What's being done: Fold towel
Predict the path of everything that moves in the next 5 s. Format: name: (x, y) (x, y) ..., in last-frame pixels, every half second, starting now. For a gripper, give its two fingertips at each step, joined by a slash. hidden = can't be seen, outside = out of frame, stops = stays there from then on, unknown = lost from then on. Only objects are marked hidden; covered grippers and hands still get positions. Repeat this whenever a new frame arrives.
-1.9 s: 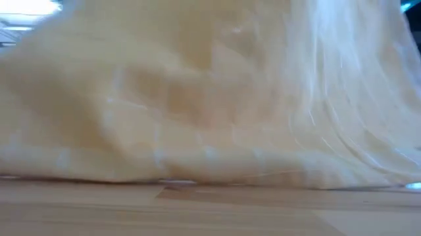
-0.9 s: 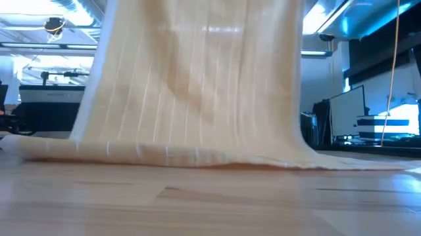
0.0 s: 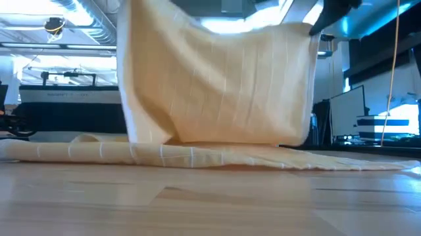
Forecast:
yellow checked towel: (214, 104) (206, 124) (191, 141) (193, 147) (212, 170) (230, 146) (237, 139) (240, 139) (239, 141) (238, 143) (237, 145)
robot's left gripper: outside (120, 33)/(120, 33) (82, 114)/(82, 114) (65, 168)/(64, 168) (4, 172)/(3, 172) (108, 23)/(107, 22) (154, 12)/(154, 12) (159, 11)/(160, 11) (161, 21)/(161, 21) (161, 22)/(161, 22) (161, 29)/(161, 29)
robot's right gripper: (310, 34)/(310, 34) (310, 82)/(310, 82) (325, 130)/(325, 130) (348, 170)/(347, 170) outside (402, 63)/(401, 63) (327, 9)/(327, 9) (327, 30)/(327, 30) (327, 32)/(327, 32) (323, 36)/(324, 36) (311, 49)/(311, 49)

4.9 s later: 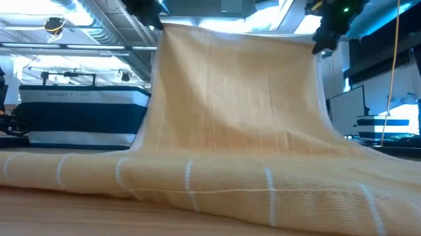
yellow checked towel: (237, 144) (240, 147) (243, 150) (241, 156) (236, 171) (234, 178) (243, 174) (236, 174) (227, 177) (223, 178) (217, 180)
robot's left gripper: (161, 28)/(161, 28) (170, 24)/(170, 24) (127, 54)/(126, 54) (102, 85)/(102, 85) (92, 113)/(86, 111) (74, 88)/(50, 64) (64, 172)/(39, 166) (81, 100)/(52, 78) outside outside (1, 152)/outside
robot's right gripper: (314, 51)/(314, 51) (320, 49)/(320, 49) (380, 68)/(380, 68) outside outside outside/(416, 80) (416, 150)/(385, 155) (370, 159)/(355, 156) (376, 162)/(358, 158) stops

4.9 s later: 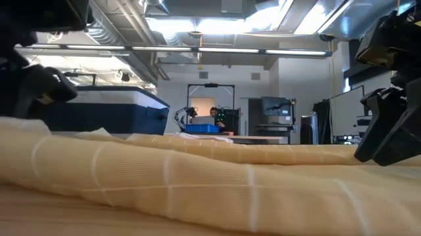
robot's left gripper: outside outside outside (35, 141)/outside (107, 177)/(99, 180) (31, 153)/(7, 141) (69, 112)/(61, 108) (53, 127)/(47, 120) (49, 129)/(51, 119) (51, 139)/(53, 131) (53, 147)/(54, 140)
robot's right gripper: (376, 162)/(358, 158) (376, 162)/(359, 158) (378, 162)/(360, 159) (378, 162)/(360, 159) (378, 162)/(359, 159) (387, 165)/(366, 162) (385, 115)/(367, 116) (407, 116)/(396, 123) (402, 132)/(404, 144) (403, 125)/(402, 139) (410, 127)/(411, 142)

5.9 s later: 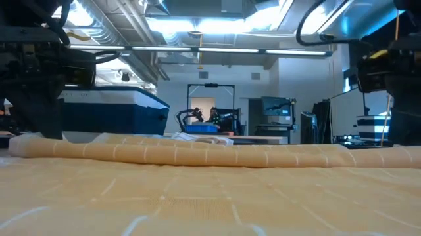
yellow checked towel: (214, 184) (214, 184) (217, 180) (220, 156) (218, 135) (212, 126) (210, 127) (210, 142) (210, 160) (212, 175) (219, 179)
robot's left gripper: (56, 145)/(56, 141) (59, 144)/(59, 141) (79, 110)/(78, 109) (100, 22)/(99, 22) outside outside outside outside outside outside (41, 119)/(9, 107)
robot's right gripper: (392, 140)/(395, 152) (398, 158)/(399, 160) (389, 124)/(389, 124) (382, 34)/(382, 34) outside outside outside outside outside outside outside

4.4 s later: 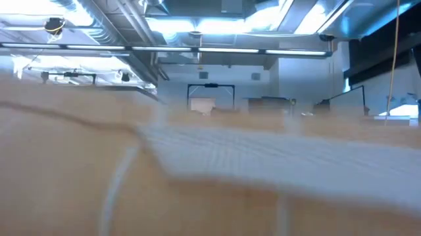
yellow checked towel: (210, 174) (218, 178) (219, 180) (218, 180) (218, 180) (218, 180) (215, 180) (211, 180) stops
robot's left gripper: outside (3, 78)/outside (66, 168)/(52, 174) (70, 141)/(54, 140) (77, 137)/(51, 136) (70, 138)/(38, 137) (71, 138)/(39, 137) (67, 138)/(34, 137) (53, 163)/(16, 166) (48, 160)/(9, 162) (46, 158)/(7, 161)
robot's right gripper: outside outside outside/(418, 148) outside outside outside outside outside outside outside outside

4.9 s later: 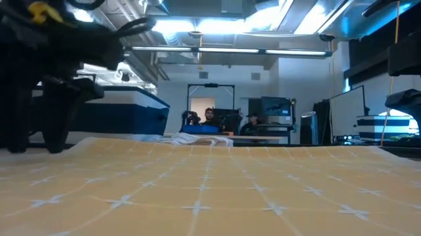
yellow checked towel: (209, 180) (209, 180) (211, 179) (214, 170) (229, 122) (244, 96) (241, 83) (244, 99) (232, 128) (217, 158) (214, 164)
robot's left gripper: (53, 152)/(16, 153) (36, 166)/outside (23, 169)/(9, 171) (52, 144)/(52, 144) (85, 58)/(84, 58) (101, 33)/(101, 33) (84, 33)/(84, 33) (119, 37)/(119, 37) (15, 108)/(14, 108) outside (178, 74)/(178, 70)
robot's right gripper: outside outside outside outside (412, 79)/(412, 79) (386, 41)/(385, 41) (415, 18)/(415, 18) (366, 45)/(365, 45) outside outside outside

